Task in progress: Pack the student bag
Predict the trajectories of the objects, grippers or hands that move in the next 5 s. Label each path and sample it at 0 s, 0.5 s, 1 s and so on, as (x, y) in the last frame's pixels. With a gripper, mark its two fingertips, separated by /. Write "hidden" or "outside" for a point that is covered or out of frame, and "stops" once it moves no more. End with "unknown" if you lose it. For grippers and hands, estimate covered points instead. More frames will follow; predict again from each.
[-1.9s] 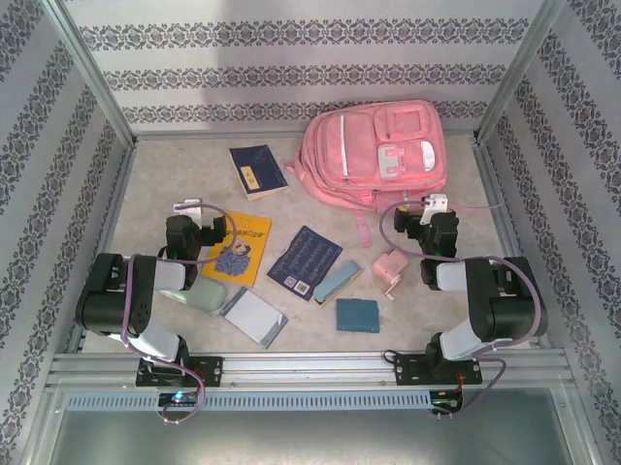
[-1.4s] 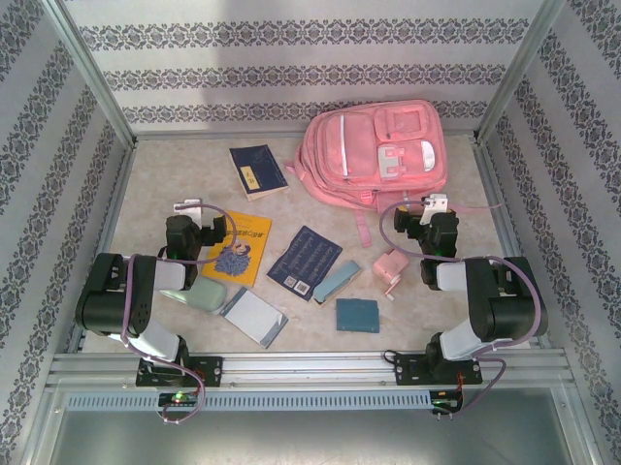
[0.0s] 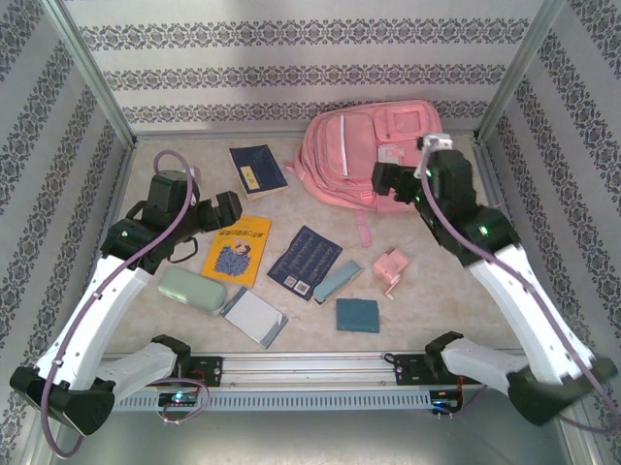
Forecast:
pink backpack: (373, 155) (373, 155) (373, 156) (367, 158) (342, 158) (336, 176) (336, 187) (336, 199) (335, 181) (326, 173) (322, 176)
robot's left gripper: (197, 213)/(234, 203) (223, 239)/(250, 228) (234, 238)/(258, 229) (225, 226)/(253, 219) (219, 214)/(249, 197) (231, 167)/(251, 144) (259, 175)/(272, 155) (275, 160)/(276, 159) (274, 148)/(275, 146) (270, 157)/(270, 155) (285, 184)/(286, 182)
robot's right gripper: (381, 167)/(422, 170) (347, 165)/(369, 172) (327, 151)/(338, 157) (333, 142)/(333, 142) (344, 125)/(345, 125) (333, 149)/(333, 149) (321, 176)/(321, 175) (327, 172)/(341, 165) (344, 237)/(346, 236) (336, 224)/(345, 225) (365, 212)/(385, 217)

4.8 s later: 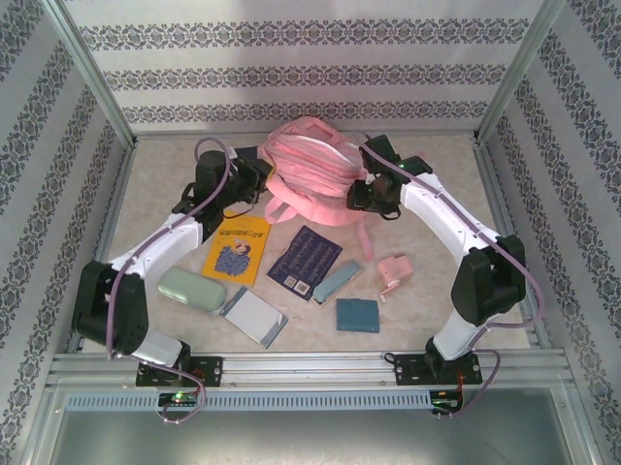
pink backpack: (317, 172) (329, 181) (340, 190) (344, 193) (350, 198) (356, 203) stops
robot's left gripper: (274, 170)/(274, 168) (289, 198)/(290, 196) (298, 204)/(299, 203) (291, 226)/(318, 217) (276, 226)/(294, 221) (266, 225)/(280, 218) (261, 227)/(277, 220) (261, 229)/(277, 221) (272, 213)/(288, 210) (292, 207)/(302, 214) (294, 220)/(303, 228)
robot's right gripper: (355, 204)/(372, 206) (371, 209)/(387, 226) (351, 209)/(363, 229) (393, 207)/(395, 209) (398, 200)/(417, 206) (317, 189)/(339, 185) (322, 206)/(341, 198) (326, 211)/(331, 208) (333, 192)/(334, 192) (342, 187)/(343, 187) (342, 183)/(342, 183)

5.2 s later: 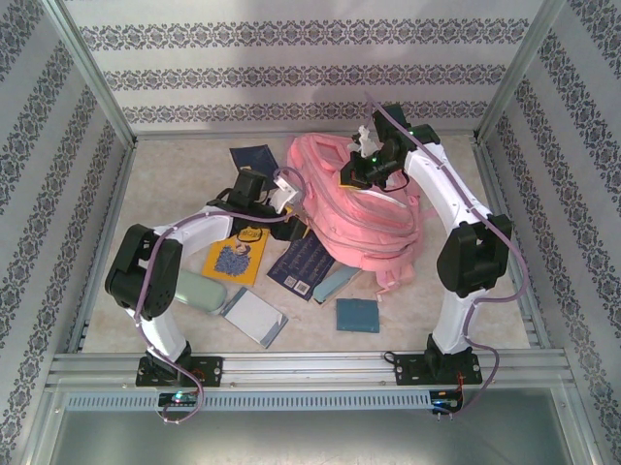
pink backpack: (359, 202) (357, 202) (355, 203) (353, 202) (353, 201) (353, 202) (350, 204) (347, 206) stops
pink crank pencil sharpener: (394, 271) (394, 271) (394, 272) (395, 273) (398, 278) (401, 283) stops
robot's left gripper: (299, 219)/(308, 229) (301, 218)/(308, 227) (305, 218)/(305, 218) (309, 228)/(309, 228) (291, 226)/(298, 234) (280, 213)/(296, 235) (285, 220)/(297, 243) (295, 228)/(302, 242) (303, 231)/(309, 245) (303, 228)/(308, 238) (308, 232)/(309, 232)
robot's right gripper: (341, 184)/(342, 185) (339, 184)/(340, 184) (339, 184)/(340, 185) (331, 187)/(332, 187) (330, 183)/(330, 183) (346, 184)/(347, 184) (342, 188)/(343, 188) (339, 193)/(340, 193) (337, 193)/(338, 193) (334, 197)/(335, 197) (334, 197)/(335, 197)

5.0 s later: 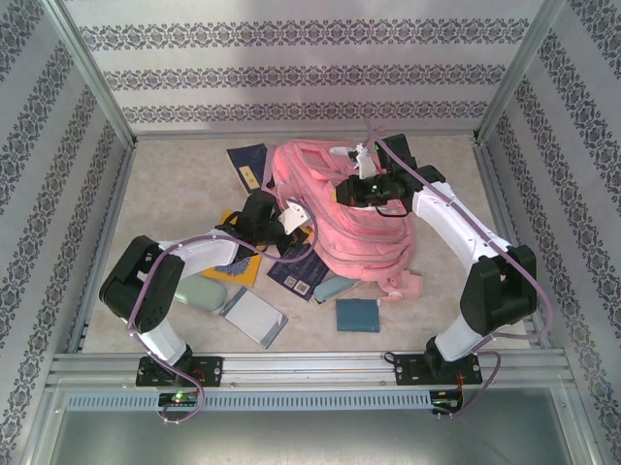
pink backpack: (345, 208) (345, 209) (340, 206) (326, 201) (321, 202) (316, 204) (314, 206) (312, 208) (308, 206) (305, 203) (302, 199)
navy book with yellow label: (254, 170) (254, 170) (253, 170) (247, 165) (244, 163) (244, 162) (244, 162) (244, 162) (244, 160) (244, 157) (245, 154)
robot's left gripper: (308, 232)/(309, 232) (311, 235)/(311, 236) (313, 249)/(313, 249) (305, 256)/(305, 256) (295, 255)/(295, 255) (279, 256)/(279, 256) (272, 252)/(272, 252) (271, 254)/(271, 254) (268, 255)/(268, 255) (267, 253)/(267, 253) (276, 249)/(277, 249)
robot's right gripper: (334, 197)/(335, 198) (332, 199)/(332, 199) (320, 196)/(320, 196) (298, 193)/(299, 193) (319, 182)/(335, 182) (311, 191)/(322, 184) (303, 216)/(308, 205) (301, 225)/(303, 218) (297, 220)/(297, 220) (287, 206)/(288, 206) (282, 202)/(283, 202)

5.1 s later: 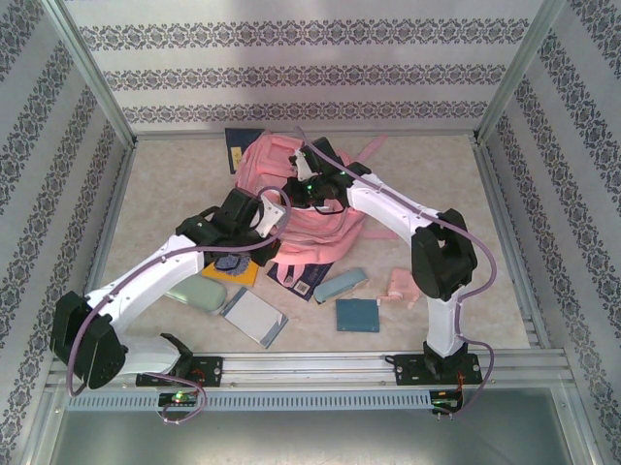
robot's left gripper: (277, 247)/(277, 248) (275, 238)/(275, 238) (263, 224)/(263, 224) (269, 234)/(270, 234) (282, 238)/(283, 238) (288, 242)/(288, 242) (270, 241)/(270, 242) (262, 251)/(262, 251) stops
robot's right gripper: (282, 201)/(283, 201) (290, 189)/(290, 189) (289, 183)/(289, 183) (285, 186)/(285, 186) (281, 191)/(281, 191) (275, 193)/(277, 194) (289, 170)/(302, 176) (286, 206)/(292, 203) (290, 221)/(295, 219) (290, 212)/(290, 212) (284, 190)/(284, 190)

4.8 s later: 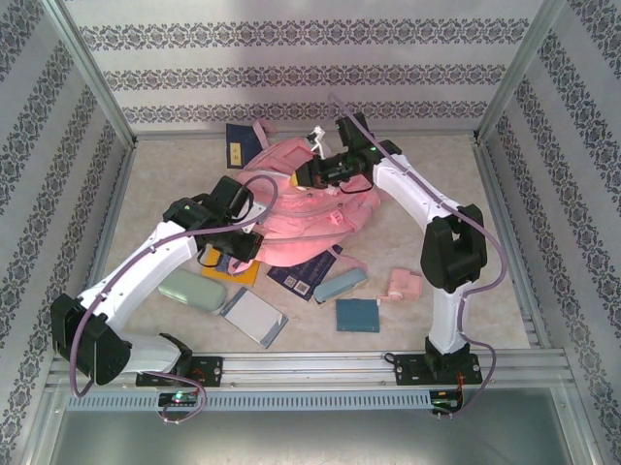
pink backpack: (304, 203) (296, 201) (292, 196) (291, 194) (290, 195) (290, 196) (290, 197) (296, 200) (299, 203) stops
robot's left gripper: (255, 251)/(255, 251) (268, 255)/(268, 255) (272, 247)/(272, 247) (280, 244)/(280, 244) (304, 251)/(304, 251) (316, 248)/(322, 250) (310, 235)/(325, 243) (251, 213)/(270, 211) (226, 204)/(244, 188) (239, 195)/(249, 179) (245, 177)/(246, 177)
robot's right gripper: (292, 183)/(292, 183) (285, 188)/(286, 188) (281, 189)/(282, 190) (274, 184)/(274, 184) (270, 185)/(270, 185) (270, 184)/(270, 184) (278, 185)/(278, 185) (295, 173)/(295, 173) (295, 184)/(296, 184) (293, 184)/(294, 184) (305, 175)/(316, 177)

